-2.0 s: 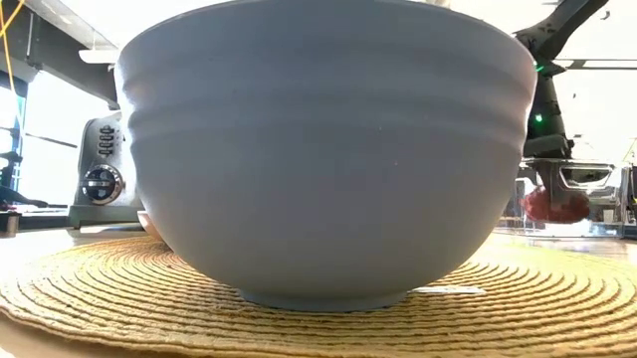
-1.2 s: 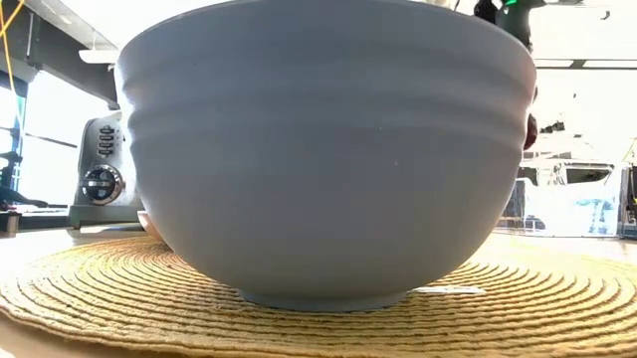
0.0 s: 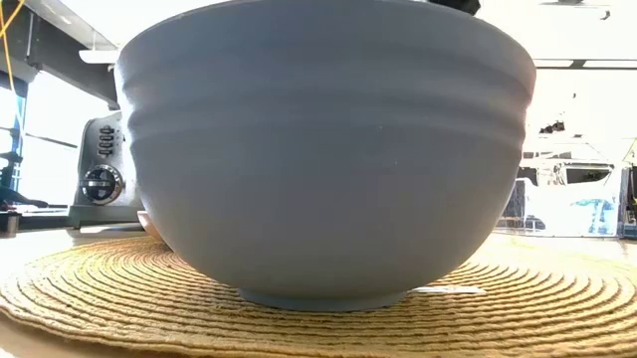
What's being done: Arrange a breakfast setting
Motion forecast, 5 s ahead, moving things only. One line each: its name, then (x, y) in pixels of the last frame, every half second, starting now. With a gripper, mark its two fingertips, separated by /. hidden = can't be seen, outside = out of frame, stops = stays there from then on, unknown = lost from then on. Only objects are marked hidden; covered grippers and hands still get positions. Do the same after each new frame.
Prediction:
black robot gripper: (398, 154)/(418, 154) (395, 179)/(415, 179) (391, 196)/(414, 196) (386, 198)/(416, 198) (382, 196)/(417, 196) (377, 194)/(418, 194) (376, 192)/(418, 192) (376, 189)/(418, 189) (377, 181)/(419, 181) (378, 172)/(420, 172) (378, 169)/(420, 169)

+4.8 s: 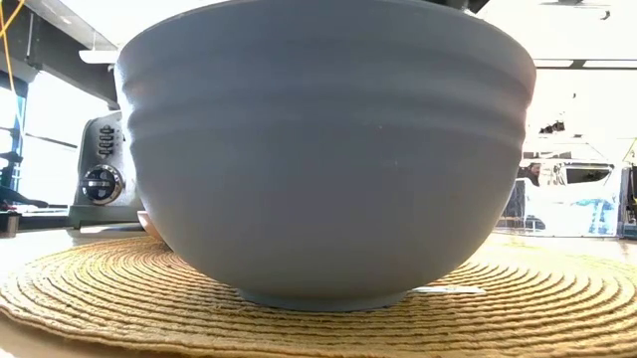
black robot gripper: (378, 169)/(420, 169) (378, 169)/(420, 169) (378, 169)/(420, 169) (377, 169)/(419, 169) (376, 169)/(418, 169) (375, 171)/(417, 171) (371, 176)/(413, 176) (368, 181)/(410, 181) (368, 185)/(410, 185) (368, 190)/(410, 190) (368, 194)/(410, 194)

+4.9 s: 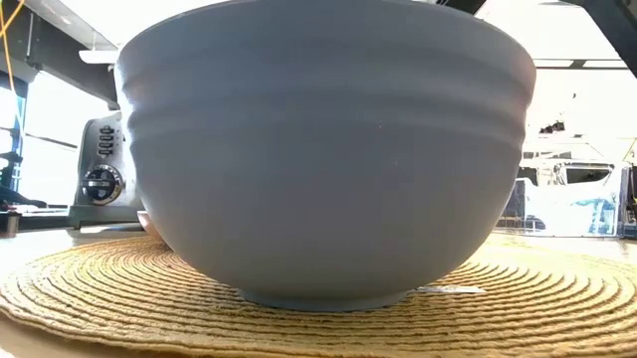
black robot gripper: (368, 194)/(410, 194) (368, 194)/(410, 194) (368, 194)/(410, 194) (368, 194)/(410, 194) (368, 193)/(410, 193) (368, 189)/(410, 189) (368, 184)/(410, 184) (372, 177)/(414, 177) stops

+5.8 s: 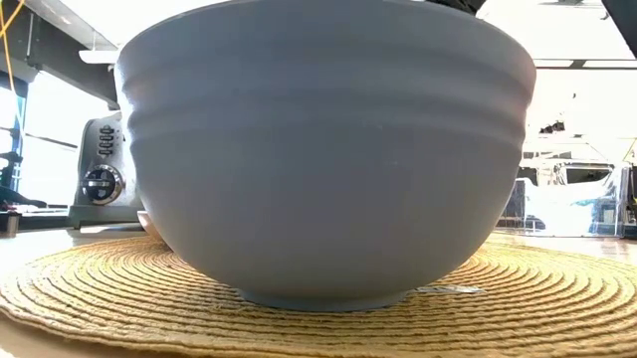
black robot gripper: (373, 179)/(415, 179) (375, 183)/(417, 183) (377, 186)/(419, 186) (379, 189)/(421, 189) (383, 189)/(424, 189) (389, 189)/(431, 189) (397, 189)/(438, 189) (400, 189)/(442, 189) (403, 189)/(445, 189) (409, 188)/(451, 188) (415, 184)/(457, 184)

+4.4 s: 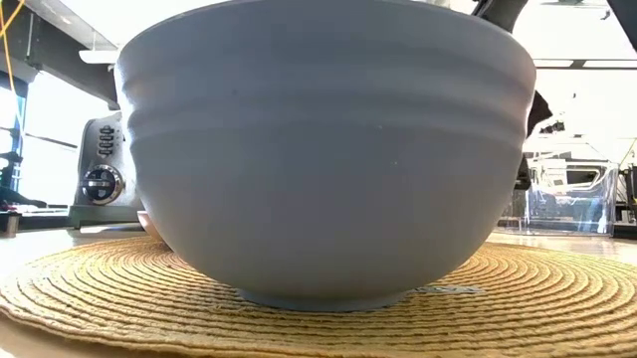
black robot gripper: (408, 189)/(450, 189) (413, 184)/(455, 184) (423, 184)/(465, 184) (423, 184)/(465, 184) (423, 184)/(465, 184) (418, 184)/(460, 184) (405, 184)/(447, 184) (398, 184)/(439, 184) (394, 184)/(435, 184) (395, 184)/(430, 184) (397, 178)/(429, 178)

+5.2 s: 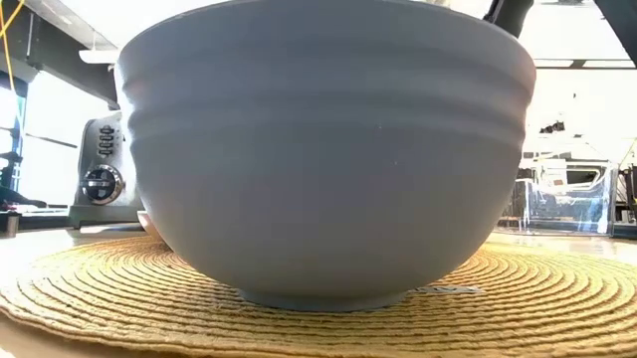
colorful cereal box: hidden hidden hidden hidden hidden (482, 52) (491, 42) (493, 35) (489, 28) (480, 24) (466, 20)
black robot gripper: (398, 174)/(430, 174) (405, 152)/(436, 152) (411, 131)/(442, 131) (418, 109)/(448, 109) (435, 91)/(465, 92) (453, 72)/(483, 76) (460, 64)/(491, 70) (463, 60)/(494, 66) (461, 55)/(491, 61) (453, 48)/(484, 54) (440, 40)/(471, 46)

